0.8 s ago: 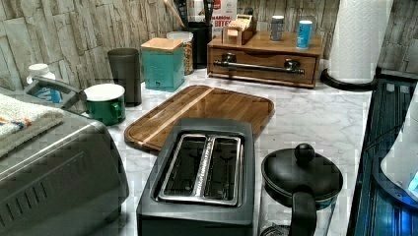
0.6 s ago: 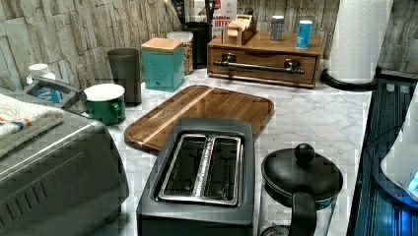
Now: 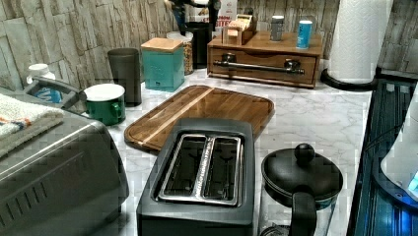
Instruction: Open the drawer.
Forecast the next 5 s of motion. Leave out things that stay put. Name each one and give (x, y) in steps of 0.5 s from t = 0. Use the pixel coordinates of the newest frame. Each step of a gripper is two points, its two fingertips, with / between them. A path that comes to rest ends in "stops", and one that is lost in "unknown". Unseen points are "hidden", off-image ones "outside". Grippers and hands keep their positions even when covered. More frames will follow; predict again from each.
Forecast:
wooden drawer with metal handle: (264, 63) (264, 63) (264, 63) (264, 63) (264, 63) (264, 63) (264, 63) (264, 63) (262, 65) (260, 68) (257, 75)
black robot gripper: (184, 35)/(214, 30) (214, 43)/(227, 37) (236, 46)/(244, 37) (249, 47)/(257, 38) (251, 54)/(259, 44) (251, 65)/(258, 54) (252, 75)/(257, 63) (252, 86)/(257, 73) (250, 92)/(254, 81) (247, 96)/(250, 88) (240, 106)/(244, 98)

